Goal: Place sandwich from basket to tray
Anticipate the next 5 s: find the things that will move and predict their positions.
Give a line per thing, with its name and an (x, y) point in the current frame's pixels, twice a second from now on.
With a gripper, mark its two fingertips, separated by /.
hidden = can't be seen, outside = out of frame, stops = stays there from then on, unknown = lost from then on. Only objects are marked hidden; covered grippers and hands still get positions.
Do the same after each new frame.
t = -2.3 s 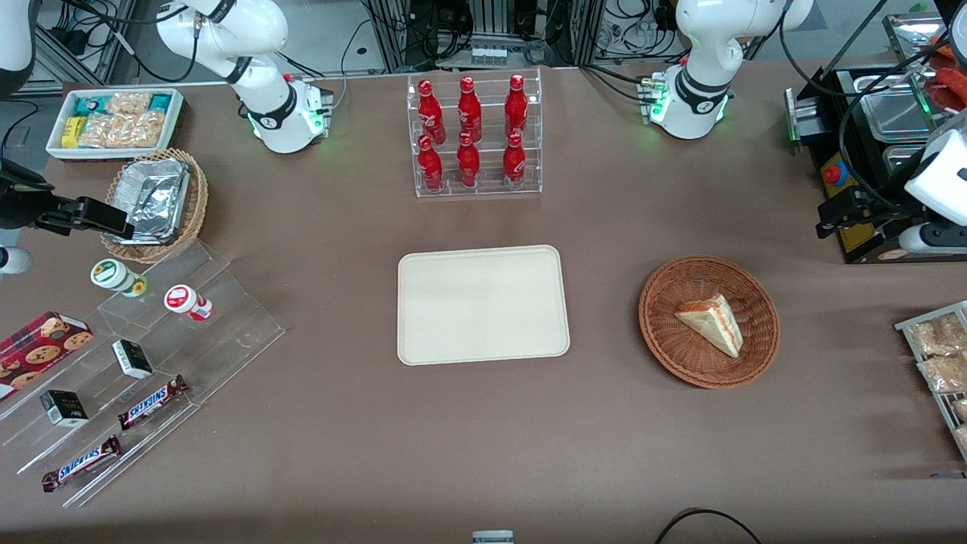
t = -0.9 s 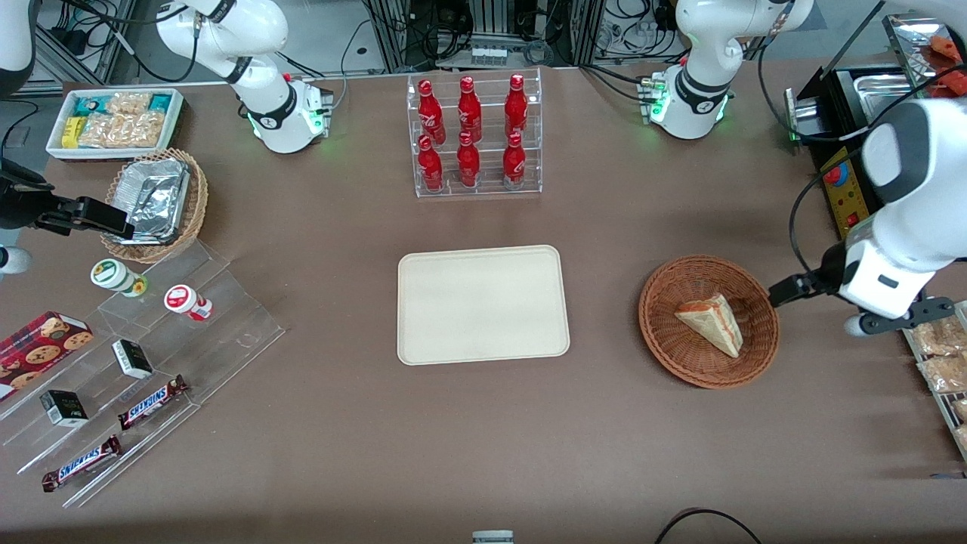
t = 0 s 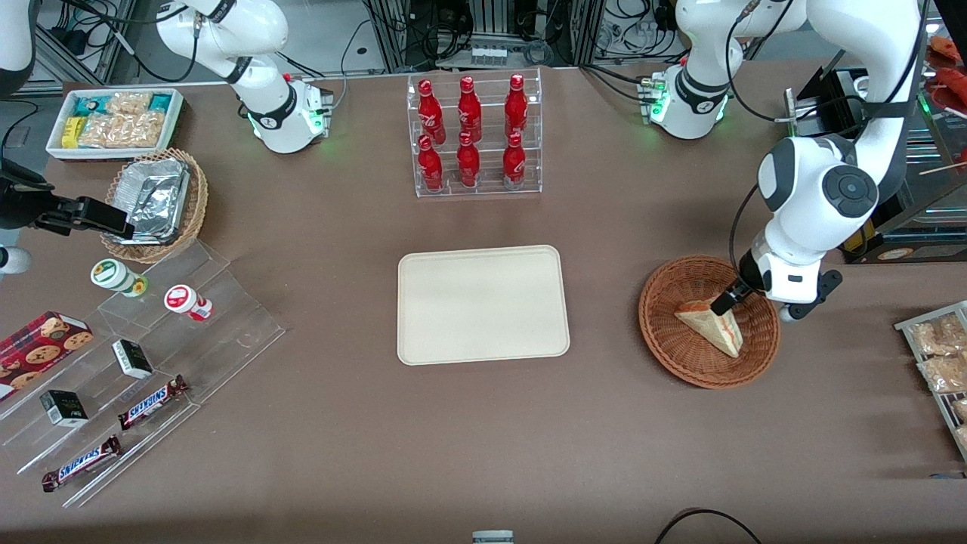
triangular sandwich: (713, 323) (713, 323) (713, 323) (713, 323) (713, 323) (713, 323) (715, 326) (717, 328) (662, 325) (597, 318) (536, 303)
gripper: (716, 312)/(745, 287) (719, 313)/(746, 286) (714, 319)/(739, 292) (712, 319)/(737, 291) (706, 317)/(730, 290) (703, 320)/(725, 297) (710, 319)/(718, 310) (709, 317)/(715, 313) (682, 310)/(689, 307) (596, 297)/(604, 296) (535, 277)/(542, 277)

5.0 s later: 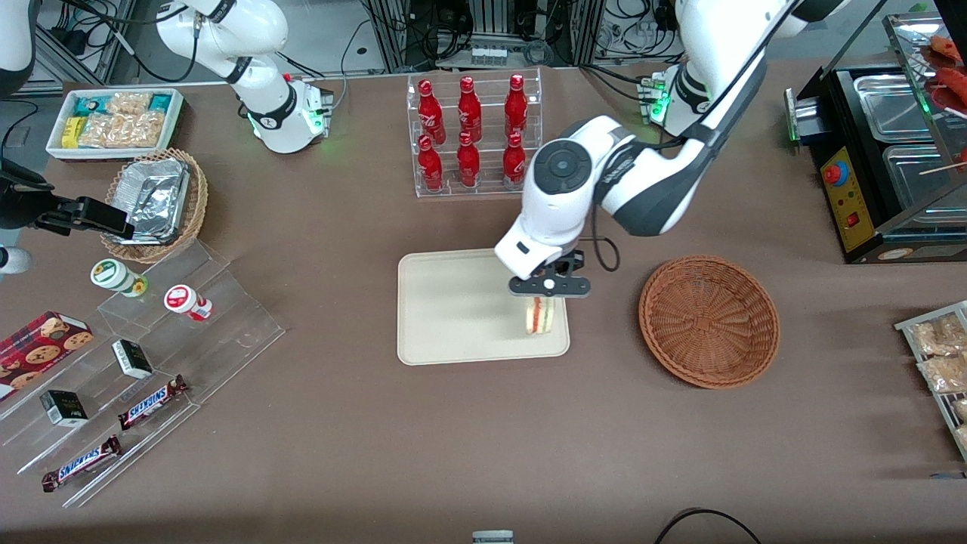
triangular sandwich: (538, 304) (517, 298) (495, 293) (479, 289) stops
gripper: (538, 278)/(545, 278) (509, 266)/(516, 267) (479, 262)/(485, 262) (475, 269)/(482, 268) (477, 269)/(483, 269) (471, 271)/(492, 270) (460, 275)/(499, 273) (473, 309)/(518, 302) (579, 325)/(627, 306) (654, 293)/(708, 274) (699, 260)/(756, 243)

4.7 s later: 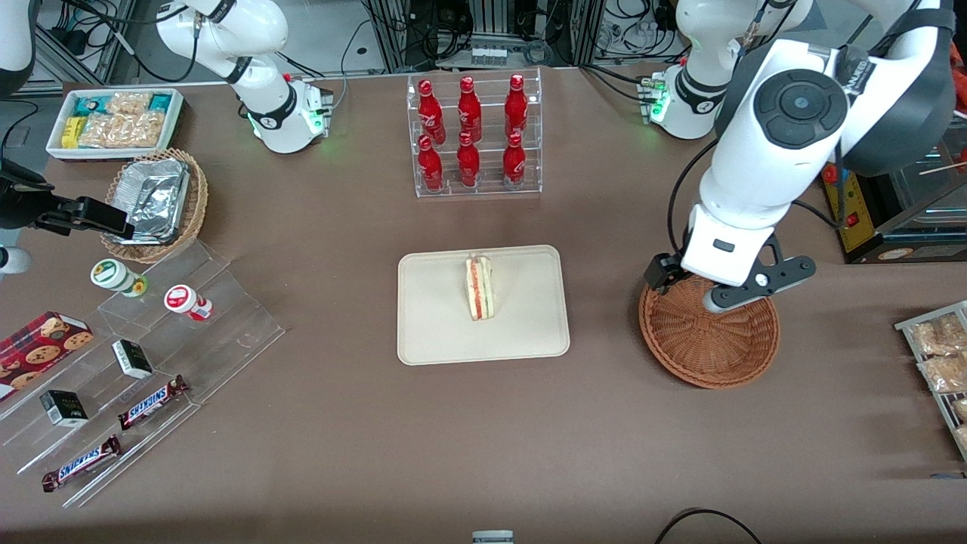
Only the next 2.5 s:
gripper: (663, 289)/(716, 269) (729, 240)/(788, 226) (801, 189)/(864, 184) (802, 205)/(864, 203) (809, 224)/(874, 224) (838, 218)/(908, 219)

